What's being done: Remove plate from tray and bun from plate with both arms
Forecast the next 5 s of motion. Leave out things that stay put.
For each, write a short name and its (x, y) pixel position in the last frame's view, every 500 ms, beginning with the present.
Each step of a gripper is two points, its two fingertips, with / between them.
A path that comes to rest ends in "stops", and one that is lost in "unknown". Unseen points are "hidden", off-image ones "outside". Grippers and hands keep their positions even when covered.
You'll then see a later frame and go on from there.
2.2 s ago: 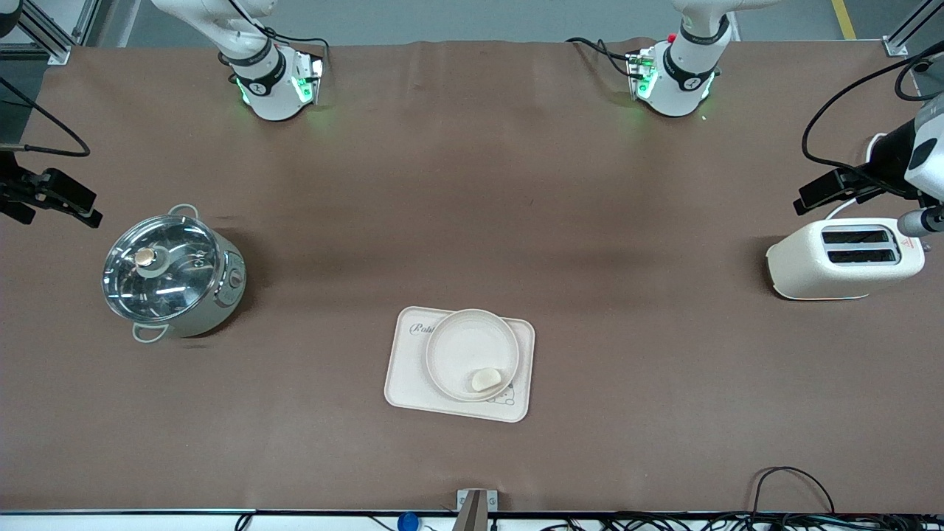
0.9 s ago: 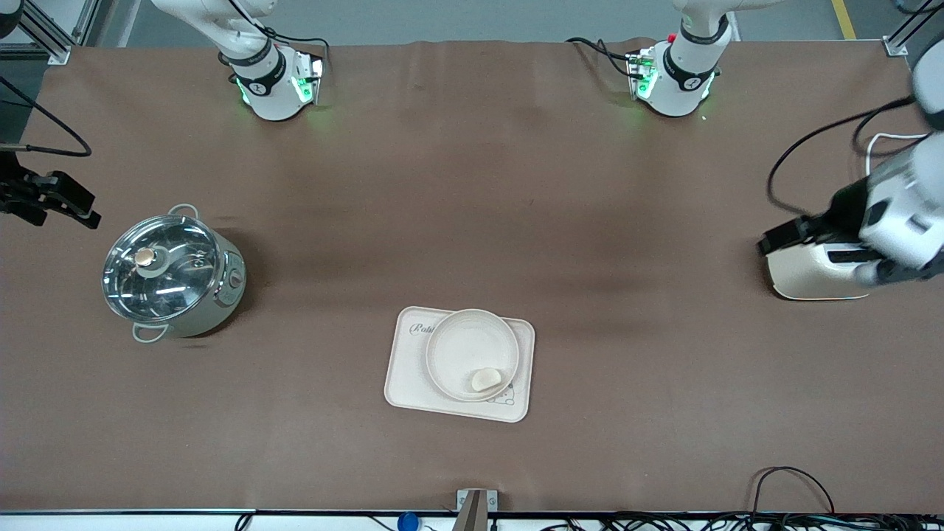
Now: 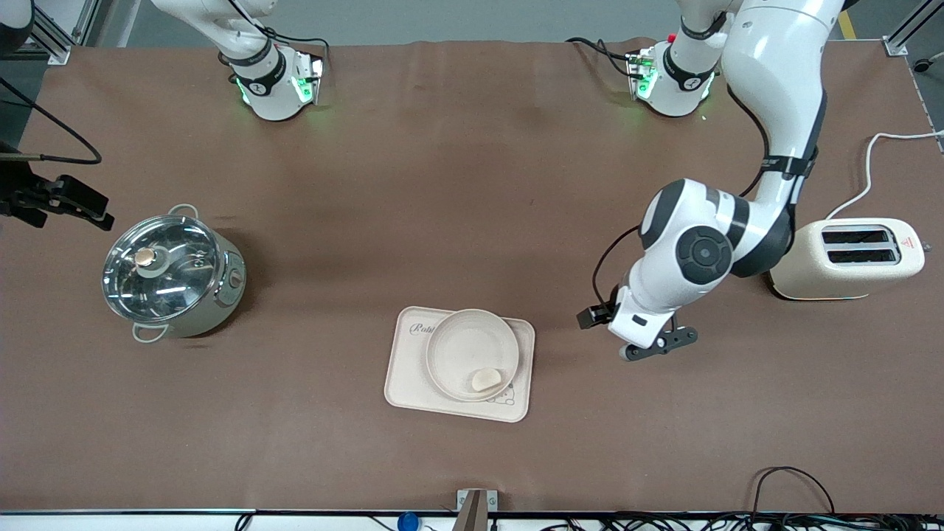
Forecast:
round cream plate: (472, 355) (472, 355) (472, 355) (472, 355) (472, 355) (472, 355) (474, 356) (479, 358) (503, 289) (524, 224) (522, 232)
small white bun: (485, 381) (485, 381) (485, 381) (485, 381) (485, 381) (485, 381) (487, 382) (491, 386) (517, 316) (539, 244) (535, 251)
robot's left gripper: (587, 324)/(628, 311) (573, 321)/(613, 309) (616, 329)/(662, 316) (648, 316)/(697, 299) (658, 293)/(710, 276) (633, 281)/(684, 270) (617, 291)/(667, 285) (602, 293)/(649, 288) (569, 287)/(612, 281) (567, 280)/(606, 271) (546, 262)/(581, 253)
robot's right gripper: (46, 222)/(108, 225) (63, 225)/(123, 228) (95, 223)/(150, 224) (227, 254)/(271, 253) (362, 317)/(397, 325) (398, 353)/(430, 360) (433, 356)/(445, 357) (433, 360)/(434, 360) (457, 291)/(459, 291) (484, 221)/(486, 221) (470, 243)/(488, 242)

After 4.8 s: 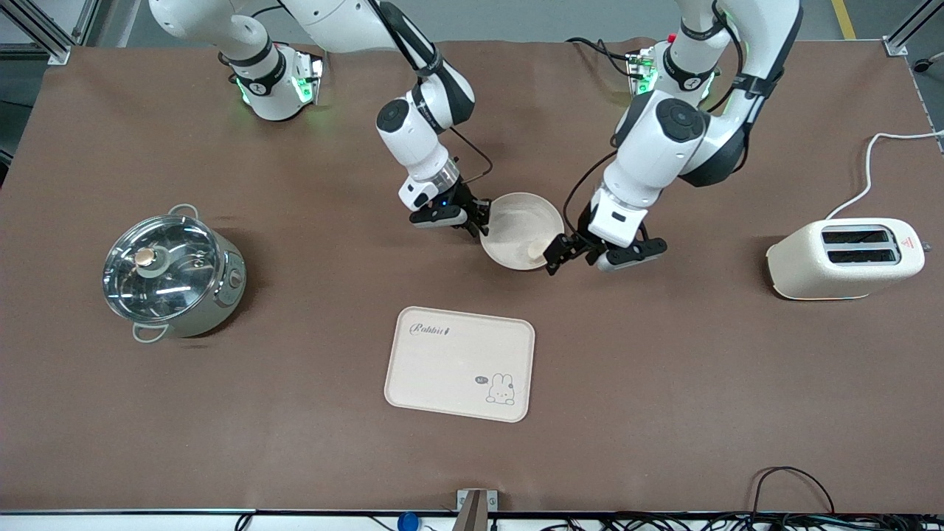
small white bun: (535, 251) (535, 251) (535, 251) (535, 251) hidden hidden hidden hidden hidden (730, 314) (713, 320)
robot's left gripper: (550, 271)/(585, 262) (543, 247)/(576, 235) (524, 241)/(556, 229) (526, 253)/(559, 242) (516, 255)/(550, 244) (514, 255)/(548, 245) (519, 260)/(548, 250) (525, 259)/(538, 253) (565, 264)/(580, 256) (707, 302)/(724, 296) (686, 329)/(703, 325)
robot's right gripper: (476, 235)/(486, 234) (444, 269)/(477, 268) (359, 316)/(400, 312) (214, 323)/(262, 324) (110, 275)/(163, 274) (85, 242)/(142, 240) (63, 234)/(124, 232) (73, 240)/(136, 235) (70, 240)/(135, 234) (63, 240)/(128, 235) (59, 236)/(125, 231)

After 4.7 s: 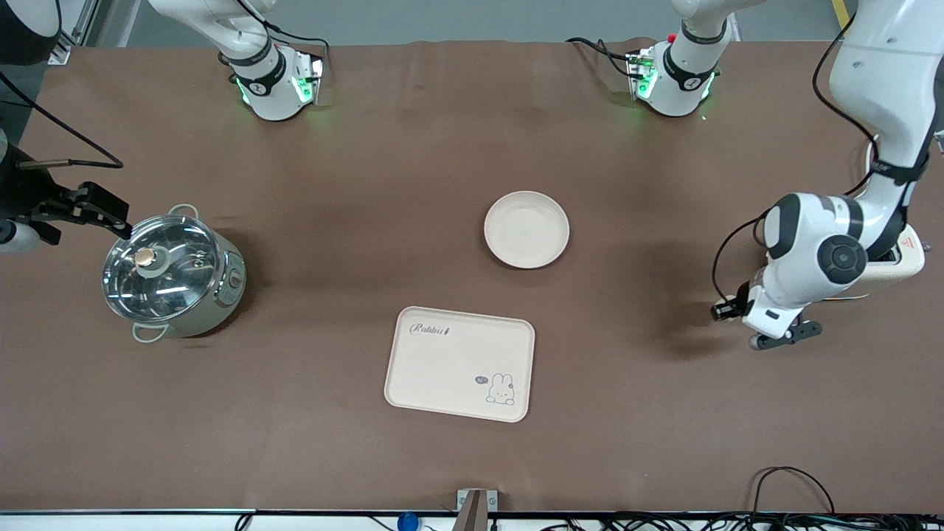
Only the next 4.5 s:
small white bun: (730, 314) (701, 324) (685, 325) stops
robot's left gripper: (715, 318)/(732, 313) (679, 332)/(696, 328) (669, 331)/(691, 326) (658, 332)/(694, 325) (695, 331)/(735, 321) (773, 302)/(827, 288) (791, 233)/(852, 226) (800, 226)/(859, 221) (809, 215)/(869, 209) unknown
robot's right gripper: (61, 238)/(127, 233) (56, 236)/(123, 231) (55, 235)/(121, 232) (44, 235)/(110, 232) (45, 235)/(110, 232) (44, 237)/(109, 235) (38, 237)/(101, 237) stops

